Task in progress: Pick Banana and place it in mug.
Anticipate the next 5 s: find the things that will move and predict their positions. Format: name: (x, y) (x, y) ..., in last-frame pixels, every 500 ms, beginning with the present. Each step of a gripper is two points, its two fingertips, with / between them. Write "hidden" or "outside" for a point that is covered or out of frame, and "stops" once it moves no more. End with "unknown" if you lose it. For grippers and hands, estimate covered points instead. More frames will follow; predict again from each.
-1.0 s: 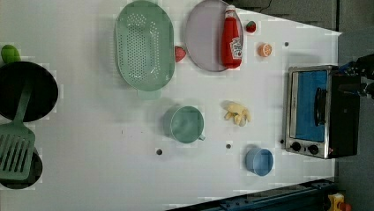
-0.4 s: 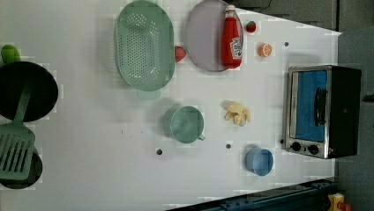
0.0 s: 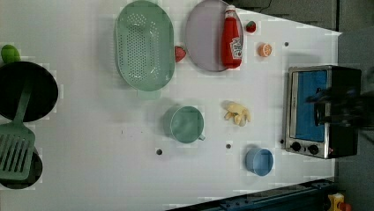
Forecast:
peeled toy banana: (237, 114) (237, 114) (237, 114) (237, 114) (249, 112) (266, 110) (284, 108) (301, 109) (266, 120) (226, 117) (201, 114)
robot gripper: (322, 119)/(307, 100) (257, 119)/(265, 115) (245, 113)/(251, 113) (235, 118)/(242, 117) (243, 118)/(250, 118) (261, 117)/(266, 116) (278, 115)/(283, 114) (295, 118)/(300, 117) (262, 130)/(267, 129) (223, 126)/(228, 125) (197, 123)/(203, 123)

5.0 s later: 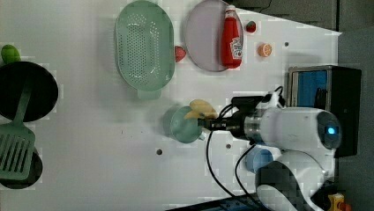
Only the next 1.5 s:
peeled toy banana: (202, 114) (192, 122) (190, 125) (190, 125)
robot gripper: (198, 122)/(203, 122) (188, 132)/(194, 131) (207, 121)/(215, 121) (292, 101)/(298, 102)

